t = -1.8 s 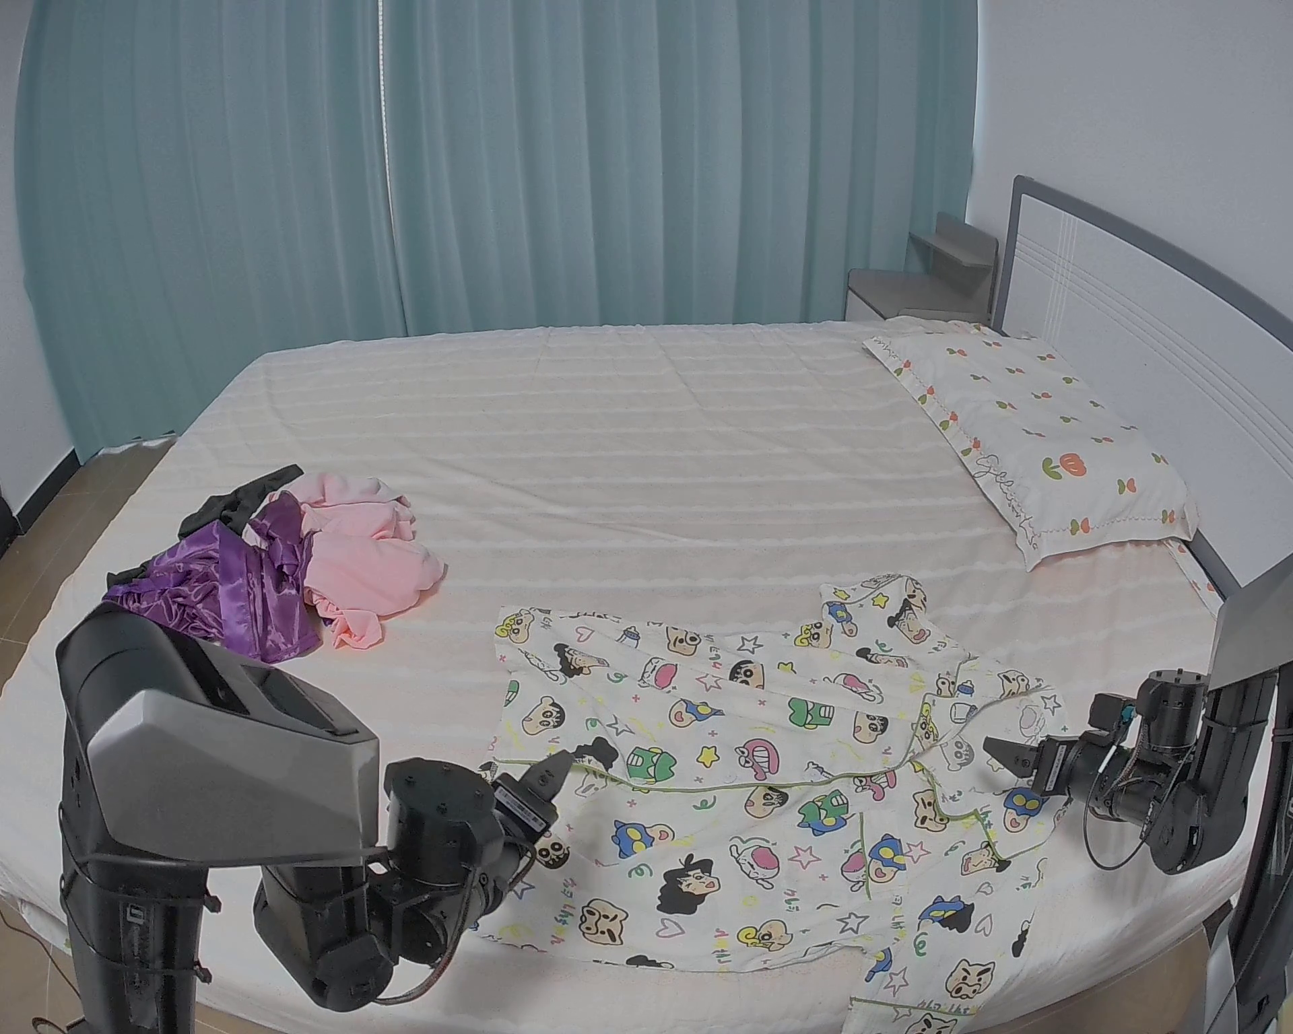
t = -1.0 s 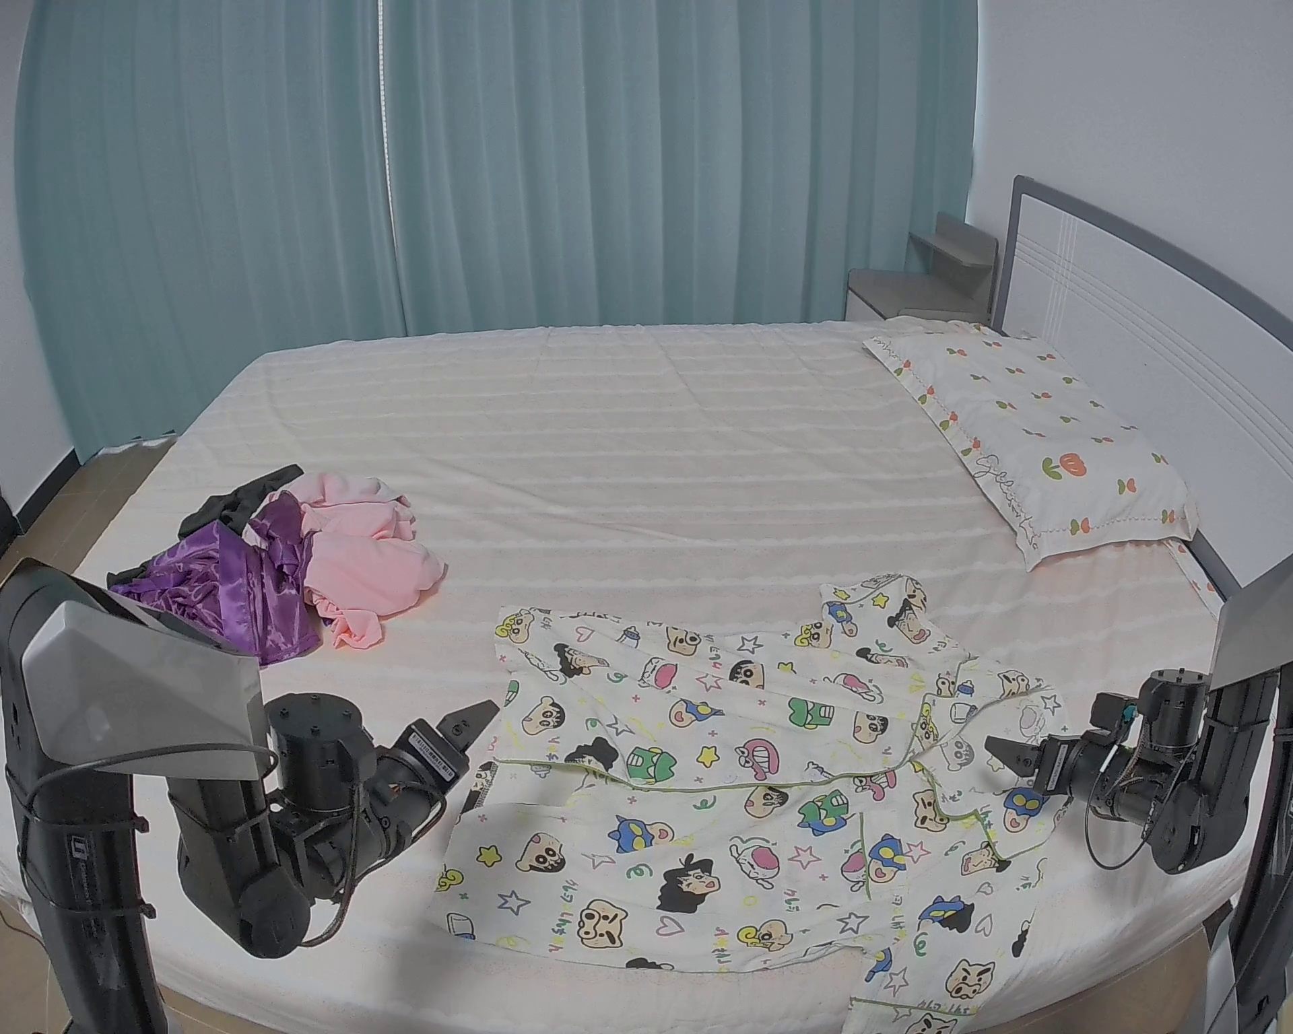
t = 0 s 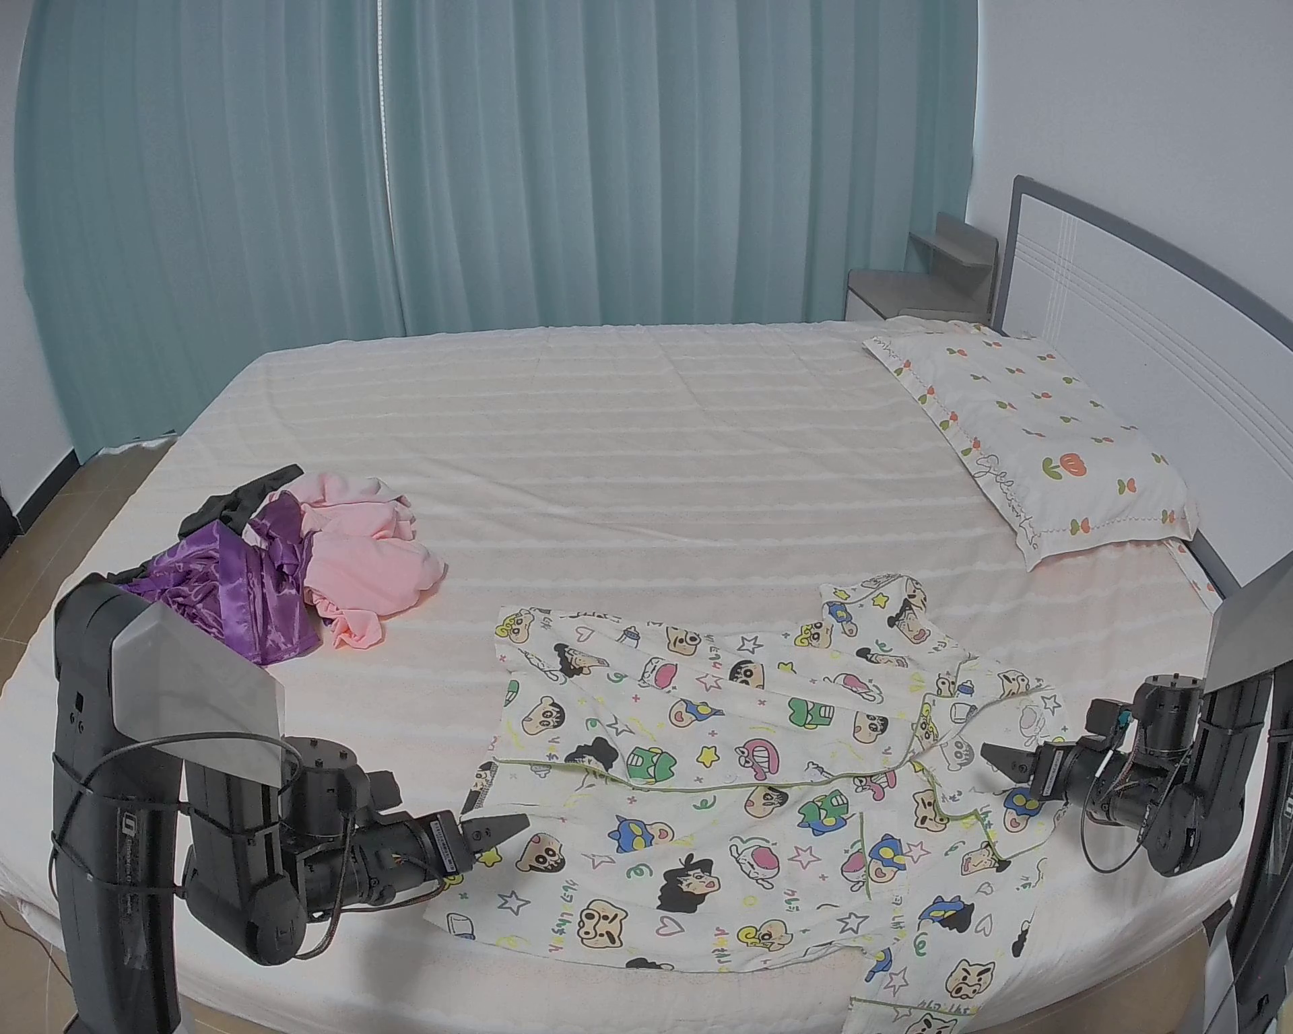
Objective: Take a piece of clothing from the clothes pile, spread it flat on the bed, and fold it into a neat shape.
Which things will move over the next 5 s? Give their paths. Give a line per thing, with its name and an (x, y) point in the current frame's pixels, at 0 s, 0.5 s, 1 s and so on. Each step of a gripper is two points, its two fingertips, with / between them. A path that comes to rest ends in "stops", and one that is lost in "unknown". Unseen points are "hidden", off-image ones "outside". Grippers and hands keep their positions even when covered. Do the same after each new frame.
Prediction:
white cartoon-print shirt: (766, 802) (766, 802) (766, 802) (766, 802) (766, 801) (766, 799) (766, 797) (766, 796) (767, 784) (769, 749) (768, 724)
robot's left gripper: (454, 836)/(521, 819) (448, 825)/(515, 808) (480, 829)/(548, 815) (503, 864)/(570, 848) (493, 811)/(560, 789) (480, 806)/(552, 792) (464, 737)/(527, 700) (441, 735)/(508, 704) (434, 822)/(506, 797) (437, 829)/(515, 807) (446, 777)/(523, 770)
robot's right gripper: (987, 747)/(1046, 747) (988, 748)/(1047, 748) (988, 748)/(1047, 748) (988, 752)/(1047, 752) (987, 754)/(1046, 754) (986, 756)/(1045, 757) (987, 758)/(1046, 759) (993, 767)/(1052, 769) (1010, 799)/(1067, 801) (1018, 796)/(1074, 800) (1012, 805)/(1069, 808)

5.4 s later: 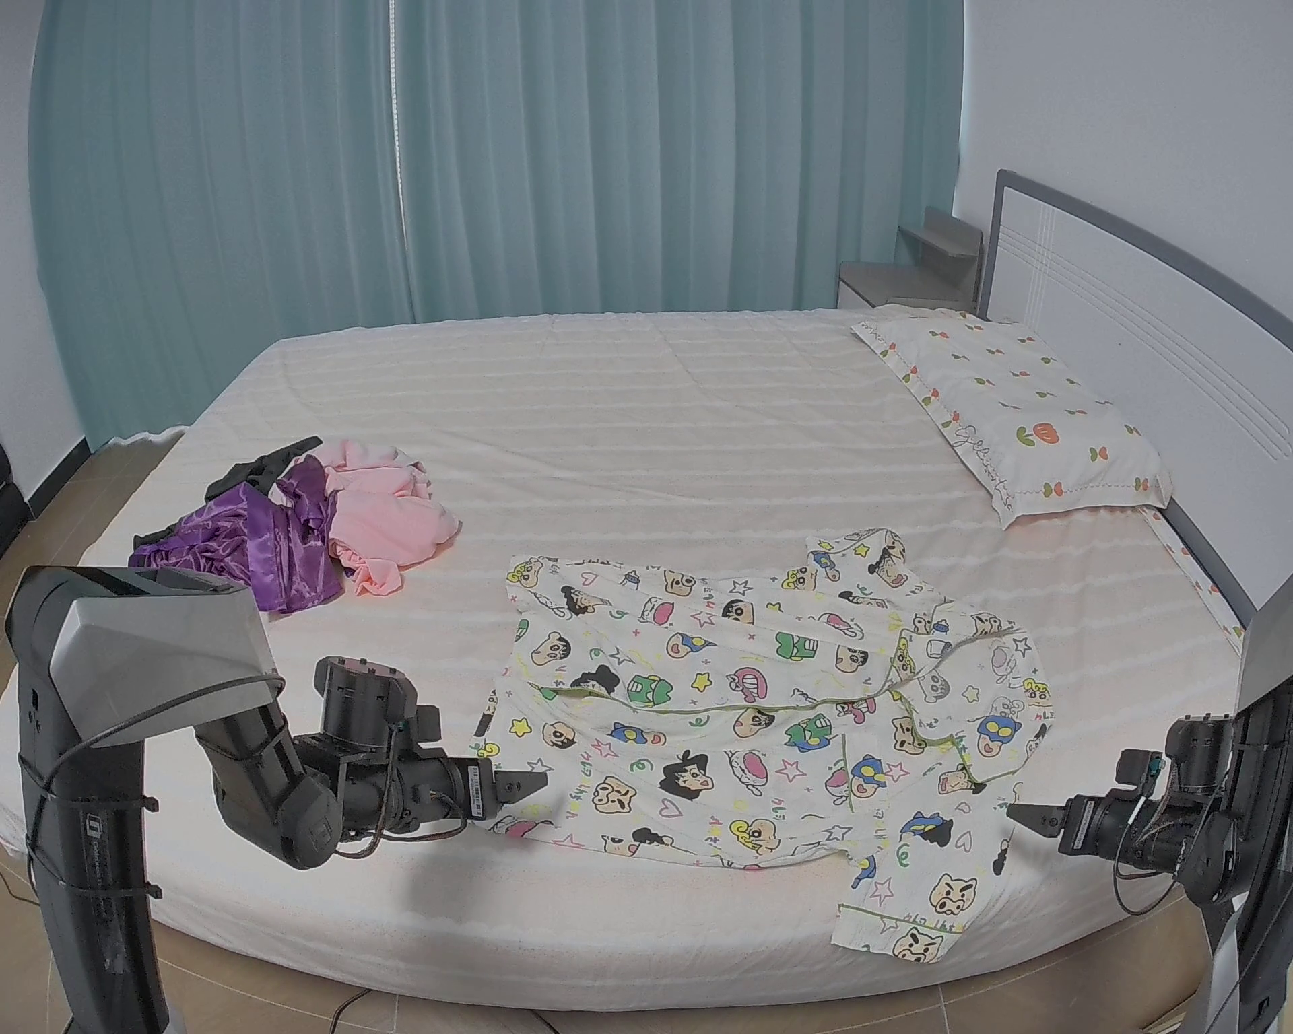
robot's left gripper: (462, 775)/(540, 779) (459, 790)/(539, 797) (471, 804)/(520, 808) (471, 851)/(474, 851) (453, 857)/(456, 857) (452, 843)/(455, 843) stops
robot's right gripper: (1012, 808)/(1069, 811) (1011, 808)/(1068, 811) (1009, 809)/(1066, 812) (996, 824)/(1053, 825) (956, 907)/(1018, 888) (924, 918)/(994, 886) (952, 897)/(962, 893) (981, 841)/(985, 840) (968, 813)/(1002, 807) (960, 845)/(1011, 827) (952, 875)/(994, 857)

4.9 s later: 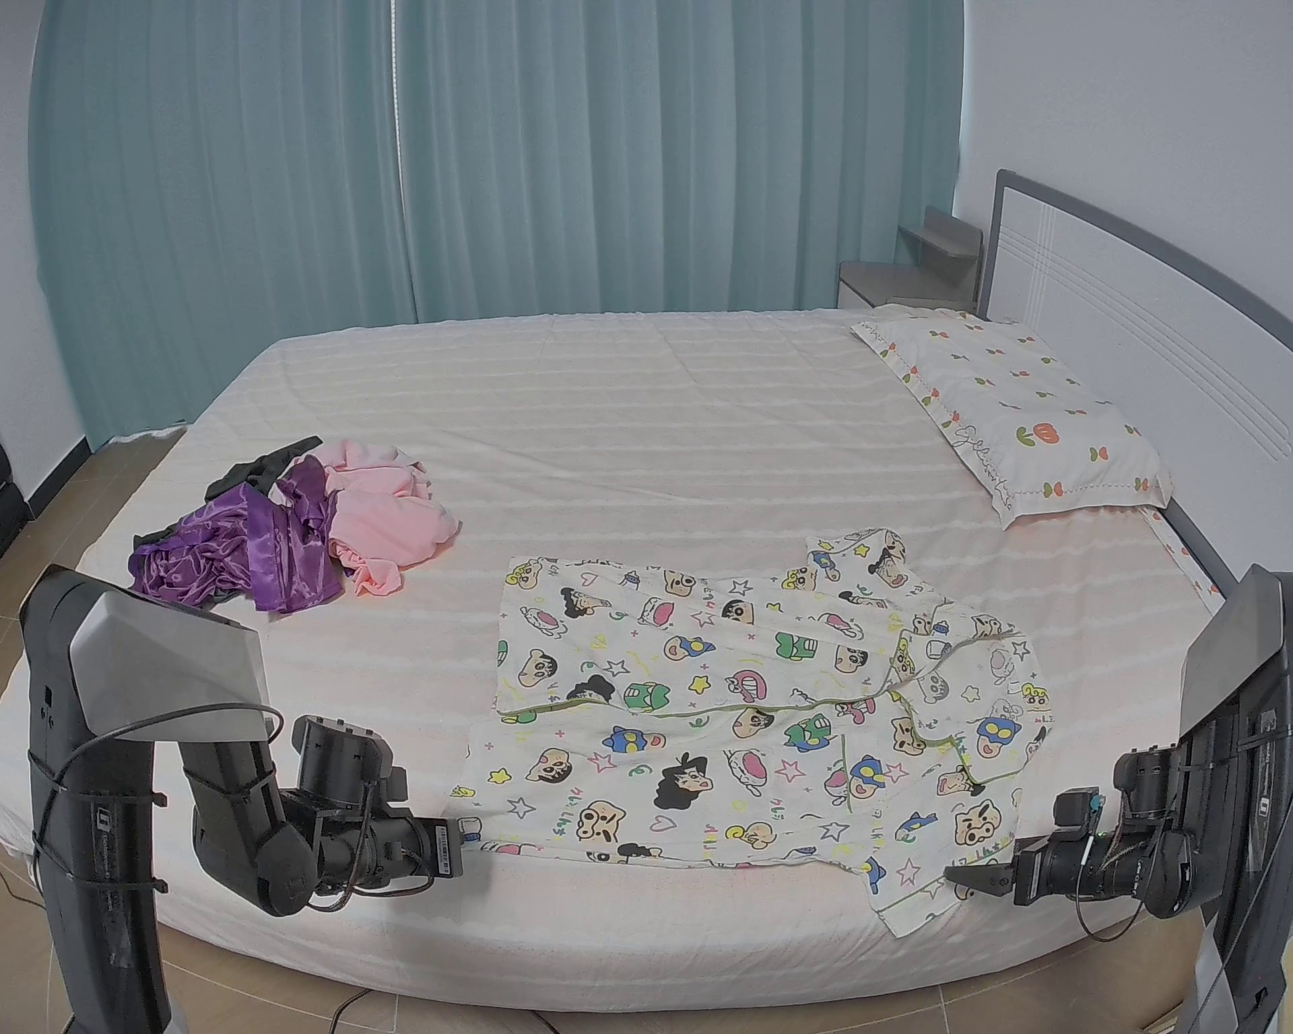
white cartoon-print shirt: (758, 723) (760, 725) (756, 731) (753, 743) (749, 769) (744, 792) (742, 801) (746, 792) (745, 775) (744, 754) (745, 753)
robot's left gripper: (454, 836)/(458, 836) (455, 842)/(458, 842) (443, 854)/(446, 854) (433, 885)/(436, 885) (422, 937)/(425, 938) (415, 976)/(419, 977) (413, 988)/(416, 988) (429, 917)/(432, 917) (432, 860)/(436, 859) (403, 842)/(407, 840) (384, 875)/(387, 873)
robot's right gripper: (949, 872)/(999, 850) (977, 880)/(980, 879) (992, 897)/(994, 896) (1009, 911)/(1011, 910) (1024, 940)/(1026, 939) (1026, 967)/(1029, 965) (1026, 972)/(1028, 970) (1028, 957)/(1031, 955) (1037, 891)/(1039, 889) (1054, 866)/(1056, 864) (1053, 862)/(1055, 860)

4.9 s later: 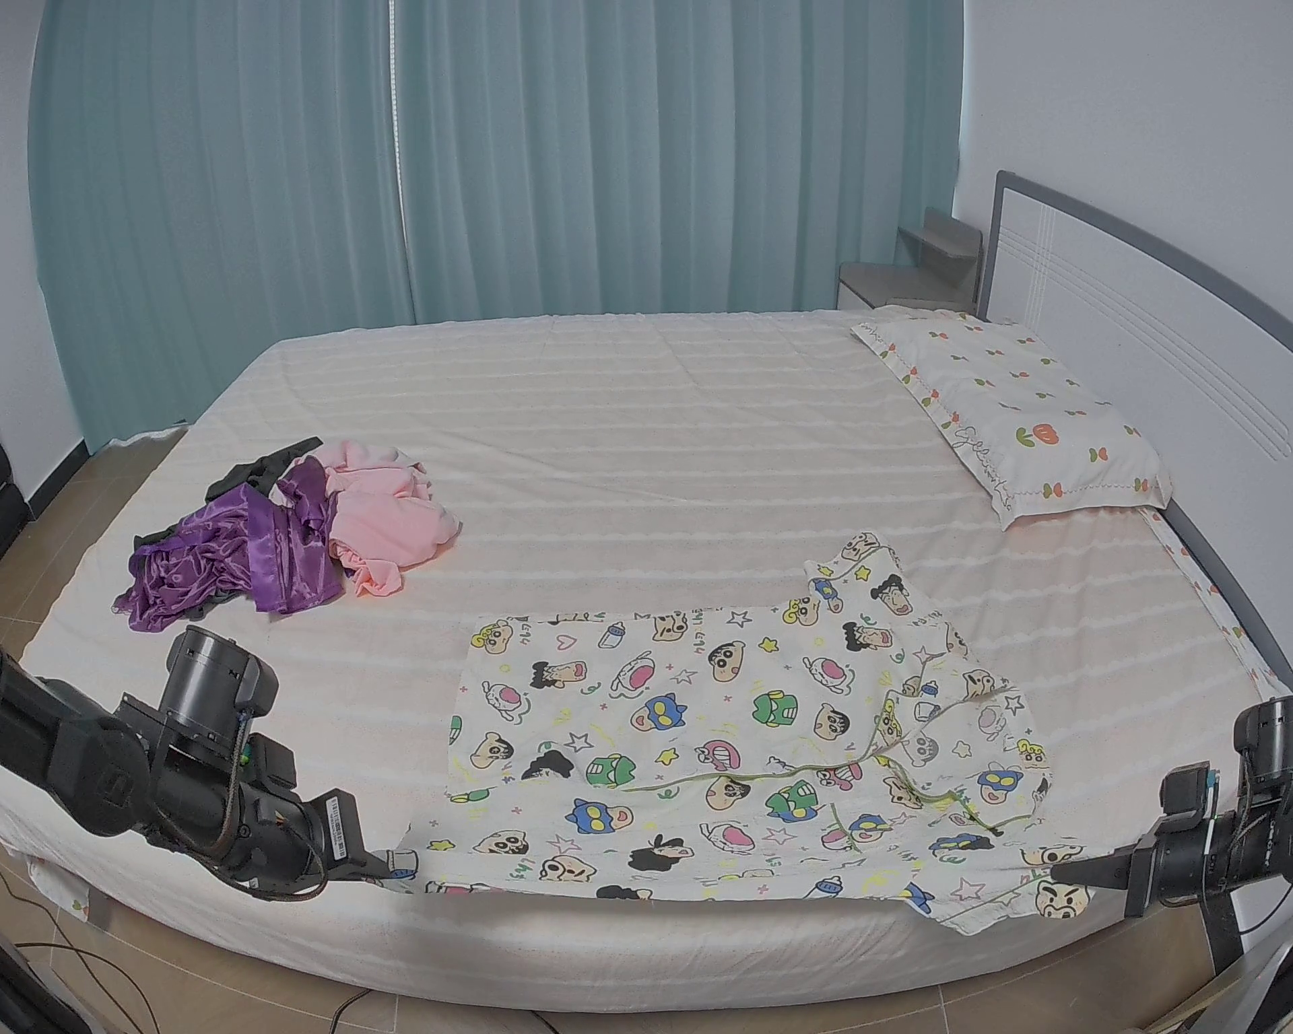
white cartoon-print shirt: (746, 755) (741, 743) (731, 738) stops
robot's left gripper: (381, 875)/(385, 874) (401, 844)/(405, 842) (418, 815)/(422, 813) (432, 796)/(435, 794) (441, 784)/(445, 782) (442, 772)/(445, 770) (443, 764)/(446, 761) (419, 775)/(473, 739) (396, 781)/(465, 727) (396, 775)/(441, 694) (393, 787)/(434, 703)
robot's right gripper: (1054, 869)/(1056, 867) (1044, 822)/(1046, 820) (1024, 775)/(1026, 774) (1001, 744)/(1003, 743) (989, 714)/(991, 713) (972, 714)/(974, 714) (965, 710)/(967, 709) (945, 711)/(988, 714) (975, 688)/(1018, 717) (939, 688)/(988, 733) (925, 712)/(971, 765)

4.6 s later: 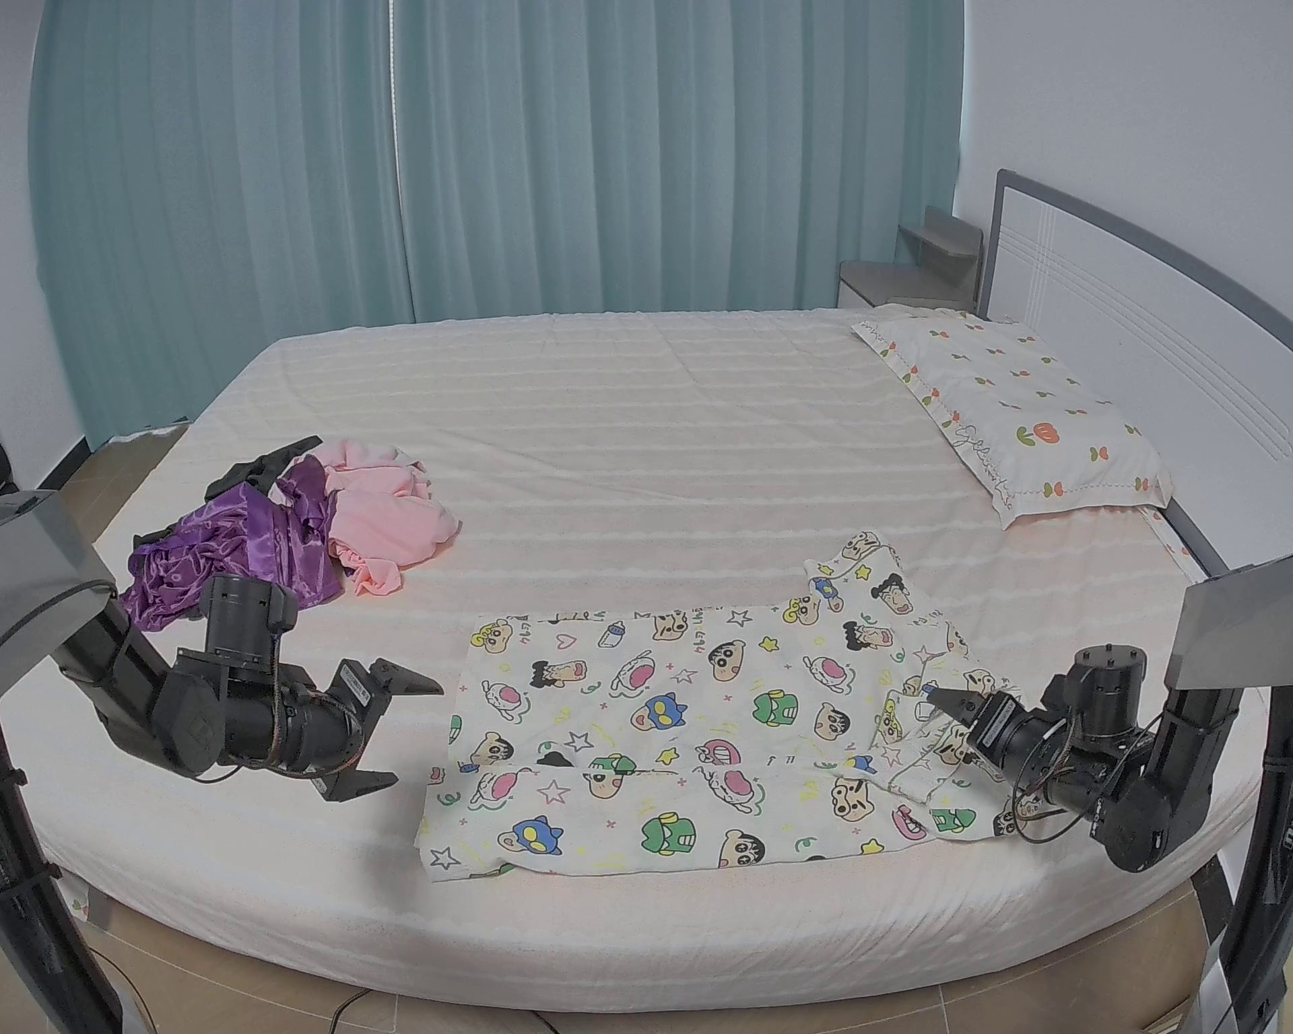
robot's right gripper: (933, 699)/(981, 748) (924, 710)/(970, 762) (925, 718)/(959, 756) (948, 741)/(950, 744) (964, 761)/(967, 763) (960, 787)/(964, 790) (940, 788)/(1000, 833) (973, 734)/(1027, 760) (961, 749)/(1008, 765) (956, 758)/(972, 763) (968, 734)/(970, 734)

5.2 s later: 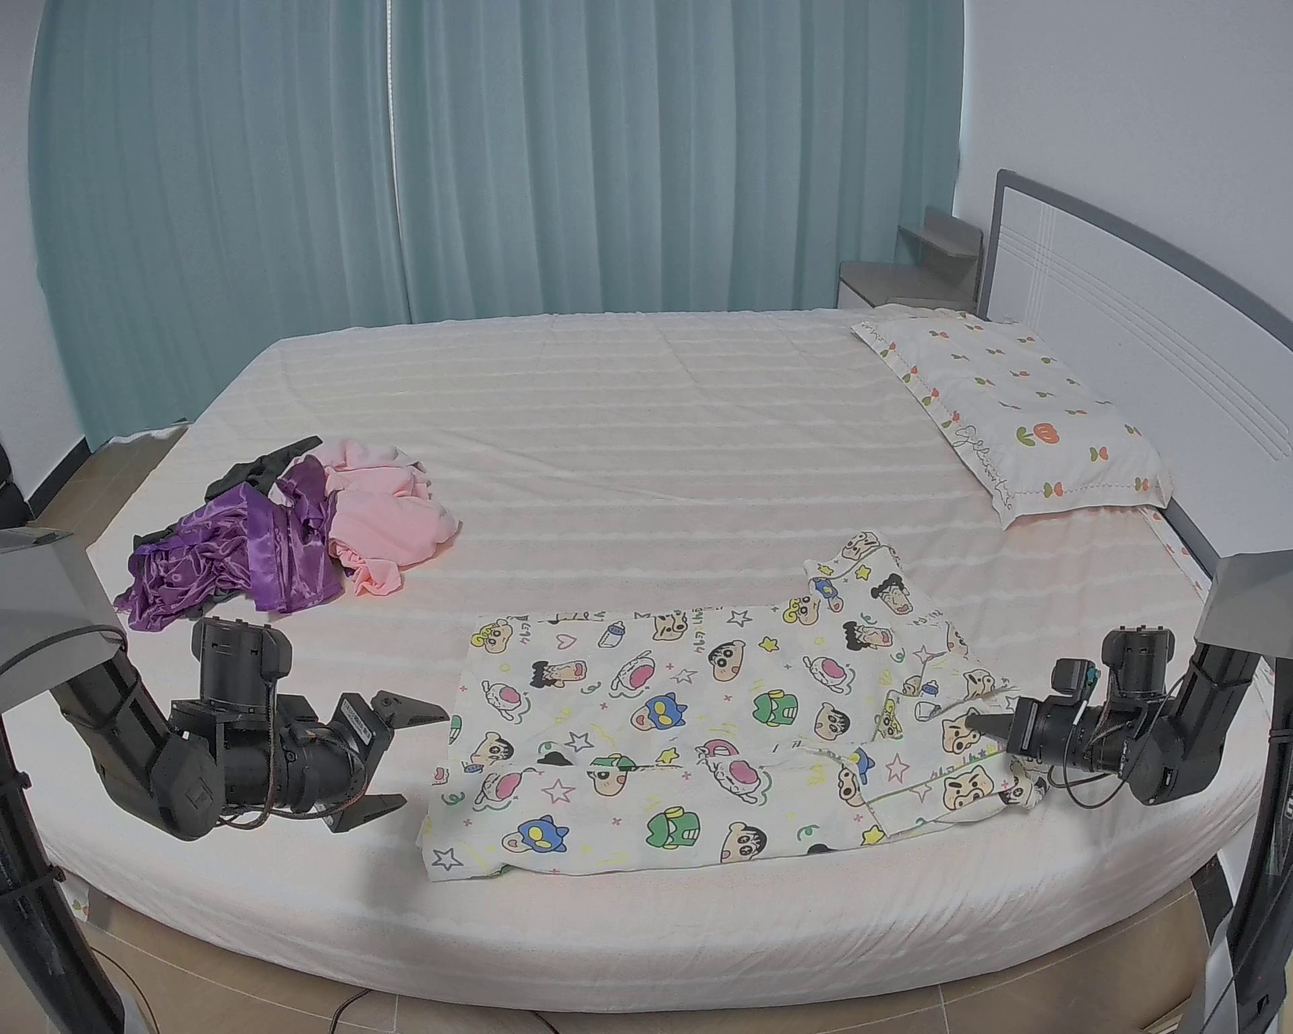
white cartoon-print shirt: (725, 725) (723, 721) (723, 719) (725, 723) (725, 729) (735, 788) (714, 793) (671, 799) (649, 802) stops
robot's left gripper: (404, 797)/(444, 718) (409, 798)/(452, 721) (407, 787)/(448, 710) (404, 769)/(439, 685) (403, 755)/(433, 666) (404, 756)/(434, 667) (410, 766)/(441, 677) (404, 743)/(436, 657) (343, 697)/(403, 654) (356, 700)/(414, 668) (388, 711)/(441, 685)
robot's right gripper: (969, 716)/(971, 717) (966, 703)/(968, 704) (961, 705)/(964, 706) (950, 693)/(995, 708) (994, 675)/(1042, 694) (998, 683)/(1046, 701) (987, 685)/(1036, 701) (980, 690)/(1030, 705) (969, 686)/(1024, 704) (953, 683)/(1011, 704) (939, 694)/(998, 713)

